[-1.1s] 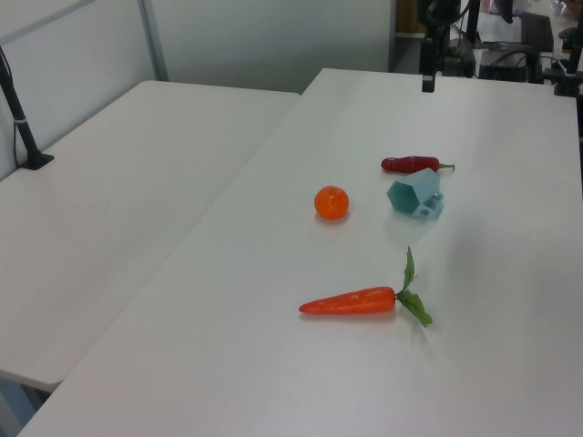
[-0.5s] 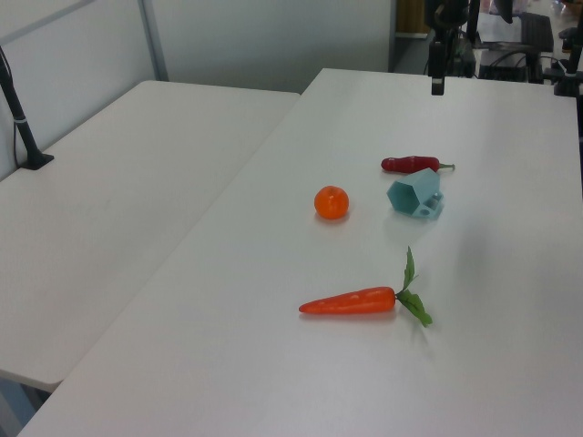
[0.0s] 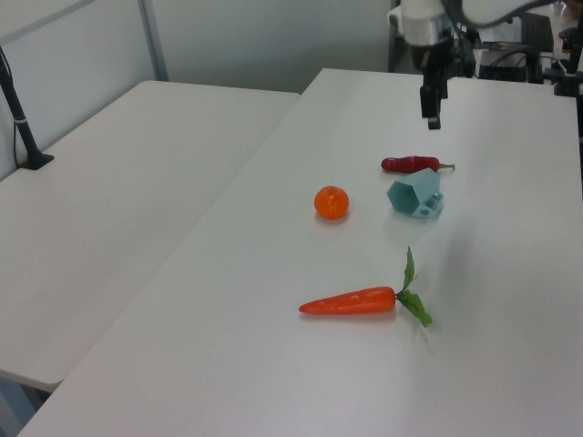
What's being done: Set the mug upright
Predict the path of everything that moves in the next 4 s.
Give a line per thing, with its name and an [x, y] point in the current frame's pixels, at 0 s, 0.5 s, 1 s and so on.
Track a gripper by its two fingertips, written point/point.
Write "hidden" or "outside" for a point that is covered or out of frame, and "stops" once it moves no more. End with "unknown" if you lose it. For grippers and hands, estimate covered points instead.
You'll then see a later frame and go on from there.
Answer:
light blue faceted mug: [415, 194] [415, 194] [415, 194] [416, 194] [418, 185] [409, 178] [394, 184] [394, 204] [395, 210]
gripper: [450, 99]/[443, 126] [440, 132]/[432, 166] [434, 162]/[419, 198] [430, 173]/[420, 198] [434, 173]/[432, 178] [433, 163]/[432, 167] [403, 175]/[402, 178] [396, 197]/[397, 200] [392, 181]/[398, 202]

